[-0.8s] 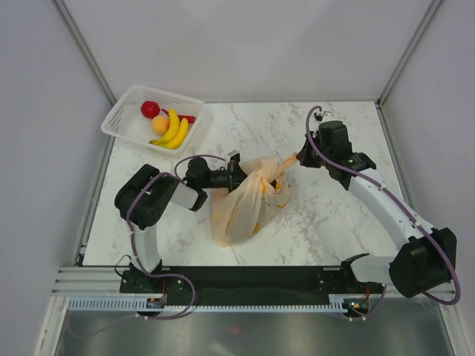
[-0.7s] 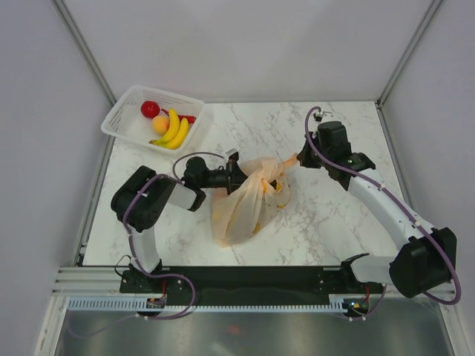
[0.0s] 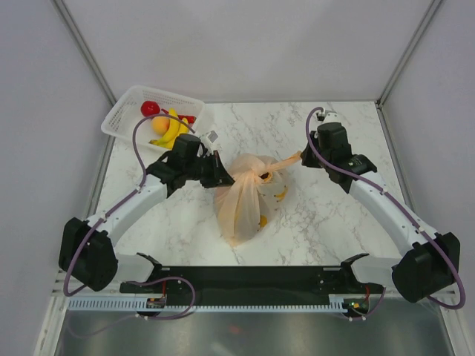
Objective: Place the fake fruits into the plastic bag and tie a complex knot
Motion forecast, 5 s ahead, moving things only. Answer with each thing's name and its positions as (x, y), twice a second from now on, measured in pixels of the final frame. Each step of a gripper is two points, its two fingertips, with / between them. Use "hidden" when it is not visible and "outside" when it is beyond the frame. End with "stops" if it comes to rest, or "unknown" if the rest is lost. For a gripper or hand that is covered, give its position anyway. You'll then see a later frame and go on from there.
translucent orange plastic bag with fruit: (250, 196) (237, 194) (220, 197) (220, 197) (223, 194) (230, 188) (230, 189) (227, 191) (227, 192) (238, 183) (255, 178)
robot's left gripper: (234, 183)/(234, 183) (194, 185)/(194, 185) (182, 192)/(182, 192) (185, 192)/(185, 192) (188, 190)/(188, 190) (202, 179)/(202, 179) (201, 182)/(201, 182) (200, 180)/(200, 180) (204, 173)/(204, 173) (191, 180)/(191, 180) (185, 173)/(186, 173)
robot's right gripper: (304, 155)/(304, 155) (311, 157)/(311, 157) (282, 162)/(303, 164) (246, 159)/(262, 157) (241, 162)/(241, 162) (245, 158)/(261, 154) (249, 149)/(271, 149) (234, 153)/(234, 153) (239, 153)/(239, 153) (275, 154)/(275, 154) (299, 151)/(299, 151)

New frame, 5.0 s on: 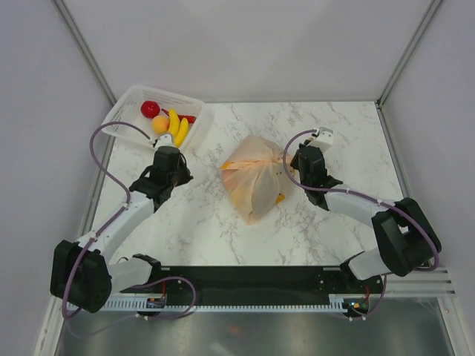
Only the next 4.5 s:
translucent orange plastic bag with fruit: (256, 177) (256, 177) (256, 177) (257, 176) (257, 174) (258, 165) (258, 151) (259, 143) (259, 136) (259, 136)
robot's left gripper: (186, 172)/(188, 171) (202, 170)/(221, 160) (220, 174)/(231, 158) (231, 162)/(233, 159) (246, 145)/(246, 145) (222, 147)/(222, 147) (225, 124)/(225, 124) (192, 116)/(216, 108) (170, 175)/(192, 170) (170, 197)/(190, 193)
robot's right gripper: (299, 151)/(299, 151) (295, 150)/(296, 150) (295, 148)/(297, 149) (296, 150)/(297, 150) (277, 151)/(277, 151) (303, 149)/(303, 149) (301, 129)/(301, 129) (304, 105)/(328, 115) (334, 158)/(358, 167) (331, 176)/(354, 183)

